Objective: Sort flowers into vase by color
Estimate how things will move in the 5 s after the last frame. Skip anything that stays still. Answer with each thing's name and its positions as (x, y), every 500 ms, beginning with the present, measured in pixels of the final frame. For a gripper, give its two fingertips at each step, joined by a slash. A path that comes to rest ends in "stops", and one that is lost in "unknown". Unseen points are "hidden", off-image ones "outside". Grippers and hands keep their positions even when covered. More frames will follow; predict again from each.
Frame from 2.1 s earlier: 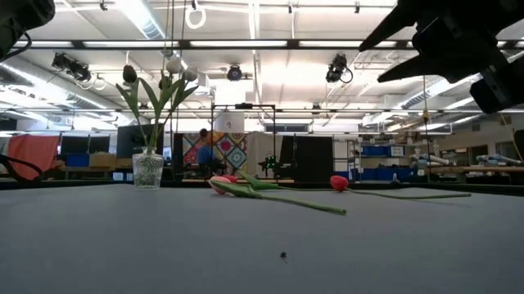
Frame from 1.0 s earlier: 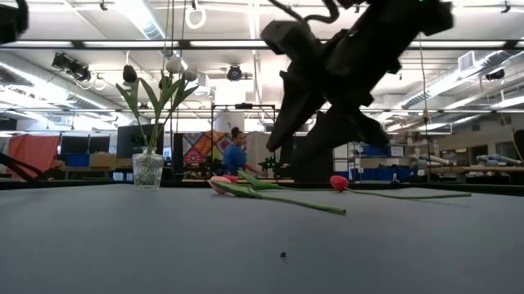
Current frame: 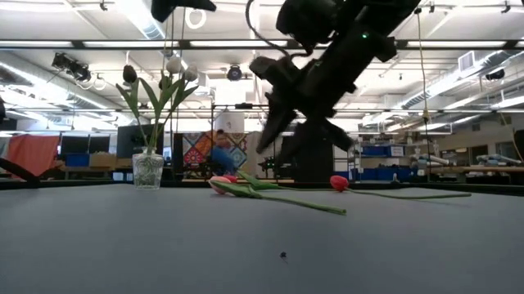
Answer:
pink tulip with leaves: (266, 196) (266, 196) (266, 196) (266, 196) (266, 196) (272, 194) (244, 125) hidden hidden hidden hidden
robot's left gripper: (215, 9)/outside (210, 13)/outside (205, 16)/outside (196, 27)/(204, 9) (189, 30)/(197, 13) (178, 40)/(185, 25) (159, 17)/outside outside outside outside outside
robot's right gripper: (258, 152)/(275, 164) (246, 141)/(261, 151) (249, 191)/(266, 196) (251, 198)/(265, 200) (241, 189)/(254, 188) (257, 200)/(260, 199) (242, 127)/(243, 127) outside outside outside (208, 23)/(213, 46)

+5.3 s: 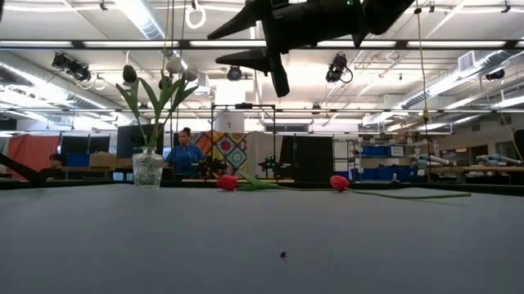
robot's left gripper: outside outside outside outside outside outside outside outside outside outside (95, 10)/outside
robot's right gripper: (209, 37)/(217, 60) (210, 38)/(220, 63) (212, 28)/(223, 54) (215, 18)/(228, 47) (223, 33)/(237, 61) (232, 64)/(248, 89) (258, 103)/(277, 124) (277, 135)/(292, 145) (271, 123)/(279, 128) (279, 161)/(282, 162) (281, 189)/(282, 189)

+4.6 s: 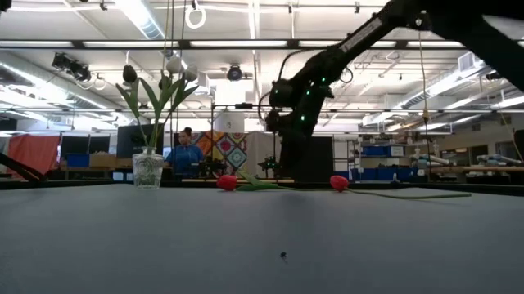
red tulip with leaves: (265, 185) (265, 185) (261, 178) (253, 164) (246, 151) (219, 120) (196, 56) (167, 11) (195, 3) hidden hidden
red tulip with bare stem: (390, 193) (390, 193) (392, 193) (397, 194) (401, 195) stops
robot's left gripper: (88, 1)/outside (97, 12)/outside (103, 17)/(115, 6) (104, 16)/(115, 4) (101, 15)/(110, 3) (87, 4)/outside outside outside outside outside outside
robot's right gripper: (282, 170)/(284, 171) (283, 191)/(284, 191) (286, 191)/(286, 191) (283, 175)/(283, 175) (249, 132)/(249, 132) (214, 134)/(214, 134) (202, 57)/(202, 57) outside outside outside outside

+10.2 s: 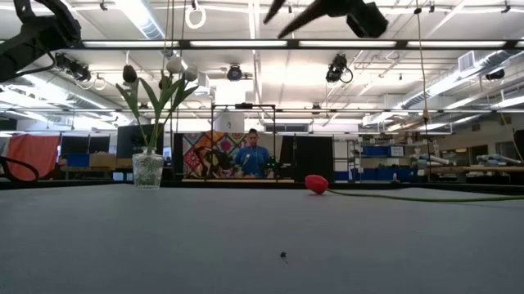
red tulip with bare stem: (403, 195) (403, 195) (403, 195) (403, 195) (403, 195) (347, 144) (277, 80) (207, 15) (184, 6) (172, 13) (167, 41)
robot's right gripper: (266, 24)/(279, 38) (324, 81)/(337, 88) (360, 140)/(370, 143) (355, 174)/(364, 173) (364, 200)/(373, 200) (358, 196)/(359, 196) (227, 52)/(227, 52) outside outside outside outside

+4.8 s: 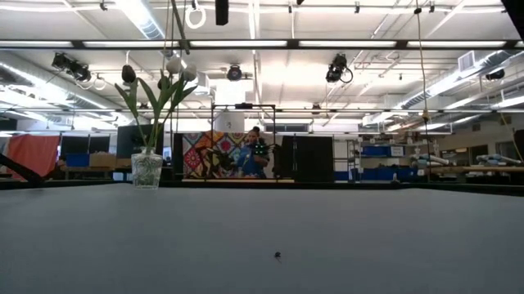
red tulip with bare stem: (176, 15) (153, 80) (129, 146) (109, 199) (103, 202) (98, 205) (100, 205) (111, 187) (134, 109) (172, 56) (209, 2)
robot's left gripper: outside outside outside outside outside outside (136, 9)/outside (132, 13)/(137, 1) (123, 9)/outside outside outside
robot's right gripper: outside outside outside outside (193, 56)/(197, 63) (126, 113)/(142, 126) (26, 177)/(57, 177) (87, 219)/(89, 219) (142, 103)/(143, 103) (182, 33)/(182, 33) outside

